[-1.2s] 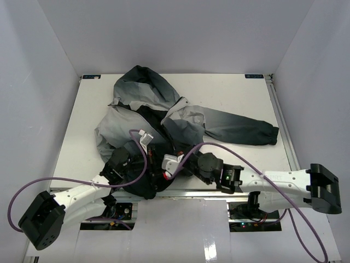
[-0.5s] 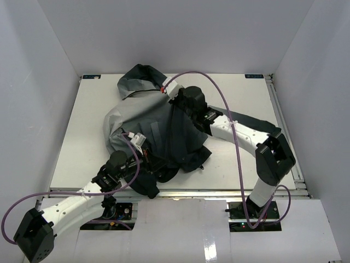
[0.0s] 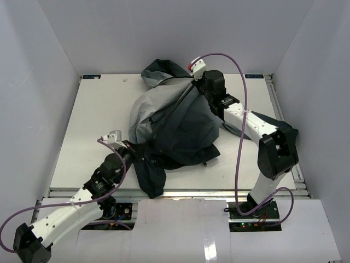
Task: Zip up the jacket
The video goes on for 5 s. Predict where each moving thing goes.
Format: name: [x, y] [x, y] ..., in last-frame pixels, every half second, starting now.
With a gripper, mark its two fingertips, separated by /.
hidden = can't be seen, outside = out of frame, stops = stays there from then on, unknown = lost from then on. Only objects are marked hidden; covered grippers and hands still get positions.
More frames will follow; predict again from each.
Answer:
grey and black hooded jacket: [180, 125] [180, 125] [180, 126] [181, 130] [183, 136] [182, 135] [180, 133] [180, 134] [180, 136] [180, 137] [179, 139]
robot's left gripper: [145, 143]/[145, 143] [148, 149]/[148, 149] [165, 164]/[165, 164] [165, 150]/[172, 156] [165, 126]/[177, 131] [170, 144]/[170, 144] [162, 145]/[170, 148] [161, 125]/[175, 127] [168, 125]/[168, 125] [168, 134]/[168, 134] [167, 140]/[167, 140]
robot's right gripper: [201, 79]/[201, 79] [196, 68]/[196, 68] [190, 68]/[190, 68] [190, 71]/[190, 71] [170, 97]/[170, 97] [166, 89]/[166, 89] [170, 87]/[170, 87] [167, 101]/[167, 101] [163, 108]/[163, 108] [159, 96]/[159, 96] [164, 76]/[164, 76]

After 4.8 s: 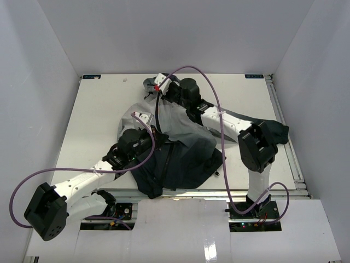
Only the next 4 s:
grey and black hooded jacket: [179, 138] [179, 140] [181, 135] [181, 133] [181, 133] [180, 130] [177, 125] [174, 125] [173, 125]
robot's left gripper: [168, 136]/[168, 136] [166, 137]/[166, 137] [172, 131]/[178, 132] [153, 119]/[165, 118] [127, 130]/[140, 125] [129, 146]/[135, 143] [102, 101]/[107, 97] [111, 98]/[126, 93] [153, 128]/[167, 132]
robot's right gripper: [160, 87]/[160, 87] [162, 73]/[162, 73] [165, 60]/[165, 60] [182, 64]/[193, 55] [186, 86]/[199, 78] [182, 106]/[194, 99] [184, 105]/[196, 95] [186, 103]/[200, 98] [194, 126]/[210, 122]

